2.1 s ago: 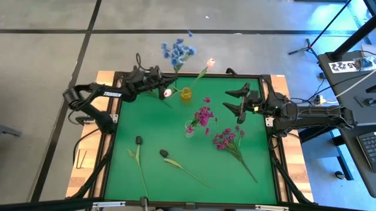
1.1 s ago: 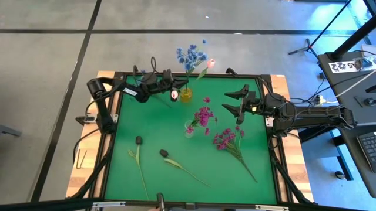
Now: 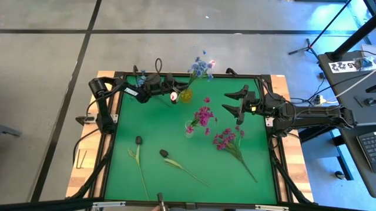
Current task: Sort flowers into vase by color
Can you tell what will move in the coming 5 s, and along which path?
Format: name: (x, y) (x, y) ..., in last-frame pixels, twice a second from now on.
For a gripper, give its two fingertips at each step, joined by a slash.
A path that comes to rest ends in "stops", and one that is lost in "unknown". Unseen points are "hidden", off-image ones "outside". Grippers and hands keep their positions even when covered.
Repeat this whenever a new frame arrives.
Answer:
blue flower sprig: (147, 89) (147, 89) (147, 89) (147, 89) (147, 89) (147, 89) (147, 89) (147, 89) (149, 87) (155, 78) (159, 68)
robot's left gripper: (188, 85)/(189, 87) (179, 77)/(182, 80) (163, 81)/(166, 82) (157, 92)/(161, 93) (153, 96)/(157, 95) (153, 96)/(157, 95) (151, 95)/(155, 93) (153, 97)/(157, 95) (154, 96)/(158, 95) (159, 92)/(159, 92) (167, 81)/(167, 81)

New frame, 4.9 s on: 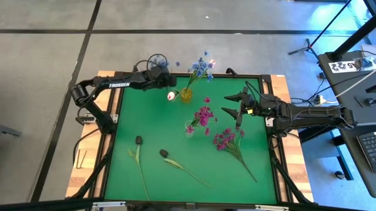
blue flower sprig: (160, 71) (158, 56) (168, 42) (172, 48) (176, 55) (176, 56) (179, 58) (182, 61) (184, 64) (186, 65) (187, 66)
robot's left gripper: (167, 83)/(167, 83) (162, 70)/(163, 70) (169, 61)/(169, 61) (176, 64)/(176, 64) (177, 73)/(177, 73) (178, 68)/(178, 69) (181, 73)/(181, 74) (186, 75)/(186, 75) (187, 78)/(187, 78) (187, 77)/(187, 78) (191, 76)/(191, 77)

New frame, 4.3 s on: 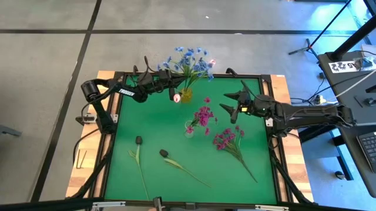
blue flower sprig: (185, 65) (186, 66) (188, 67) (187, 69) (181, 74) (176, 79) stops
robot's left gripper: (187, 77)/(187, 78) (189, 77)/(189, 77) (191, 78)/(191, 78) (191, 79)/(191, 80) (185, 80)/(186, 83) (173, 86)/(175, 91) (165, 96)/(168, 100) (161, 102)/(162, 105) (162, 104)/(163, 107) (164, 105)/(165, 108) (164, 112)/(164, 115)
robot's right gripper: (220, 104)/(224, 95) (219, 104)/(223, 95) (219, 104)/(223, 95) (219, 104)/(223, 95) (219, 104)/(223, 95) (219, 104)/(223, 95) (220, 104)/(224, 95) (229, 108)/(232, 98) (232, 131)/(235, 122) (236, 150)/(240, 141) (237, 159)/(241, 150)

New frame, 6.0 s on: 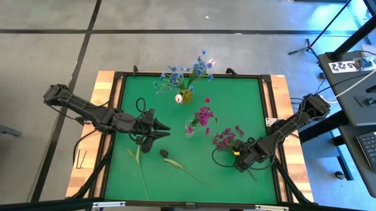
magenta flower sprig: (231, 147) (232, 145) (228, 146) (220, 151) (210, 155) (211, 150) (220, 143) (209, 129) (207, 124) (209, 127) (208, 133)
robot's right gripper: (238, 161)/(243, 153) (240, 159)/(244, 153) (240, 156)/(240, 156) (234, 159)/(234, 159) (222, 165)/(222, 164) (209, 152)/(209, 151) (208, 143)/(208, 141) (199, 129)/(199, 128) (197, 123)/(198, 121) (198, 129)/(199, 127) (196, 132)/(196, 131)

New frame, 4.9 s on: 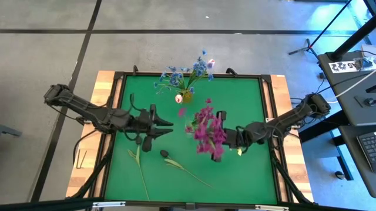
magenta flower sprig: (208, 135) (208, 128) (208, 122) (208, 118) (206, 118) (208, 118) (192, 109) (172, 97) (182, 94) (187, 97) (190, 104)
robot's left gripper: (173, 126)/(172, 131) (185, 127)/(185, 136) (188, 125)/(188, 134) (190, 126)/(189, 134) (190, 129)/(189, 131) (189, 129)/(189, 129) (179, 118)/(179, 119) (172, 113)/(172, 113) (182, 114)/(182, 115) (187, 117)/(188, 117) (189, 118)/(189, 118)
robot's right gripper: (196, 134)/(196, 133) (192, 124)/(192, 123) (193, 125)/(193, 123) (194, 124)/(194, 123) (191, 126)/(191, 125) (192, 133)/(191, 127) (202, 137)/(201, 123) (218, 131)/(220, 120) (221, 127)/(223, 118) stops

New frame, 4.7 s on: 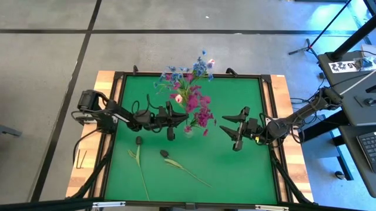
magenta flower sprig: (189, 98) (190, 108) (186, 118) (186, 121) stops
robot's left gripper: (188, 116)/(188, 117) (189, 121)/(189, 123) (187, 123)/(188, 129) (174, 122)/(175, 130) (161, 129)/(162, 135) (152, 137)/(154, 143) (138, 147)/(141, 152) (154, 142)/(156, 147) (156, 138)/(158, 144) stops
robot's right gripper: (220, 127)/(222, 118) (220, 126)/(222, 118) (220, 126)/(222, 118) (221, 123)/(224, 114) (224, 136)/(225, 125) (214, 157)/(214, 147) (206, 170)/(205, 160) (199, 172)/(198, 163) (196, 177)/(196, 169) (194, 182)/(193, 174) (196, 173)/(196, 165)

